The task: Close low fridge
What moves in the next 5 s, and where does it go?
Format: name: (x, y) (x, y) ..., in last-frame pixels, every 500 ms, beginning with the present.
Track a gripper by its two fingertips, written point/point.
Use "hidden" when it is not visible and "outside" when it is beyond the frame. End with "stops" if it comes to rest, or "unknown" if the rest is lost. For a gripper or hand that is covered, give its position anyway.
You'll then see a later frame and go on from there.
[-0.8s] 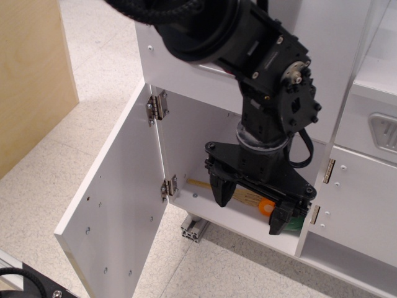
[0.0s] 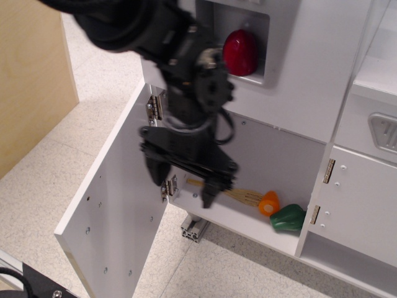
white fridge door with handle: (117, 206) (117, 206) (117, 206) (121, 208) (181, 210) (194, 202) (194, 202) (194, 202) (203, 199) (217, 191) (227, 181)
black robot gripper: (159, 185)/(207, 207) (134, 178)/(181, 196) (109, 171)/(156, 186) (93, 169)/(141, 182) (145, 176)/(194, 187) (163, 163)/(212, 172) (143, 183)/(189, 194) (123, 203)/(166, 216) (143, 206)/(187, 215) (171, 201)/(214, 205) (186, 190)/(228, 192)

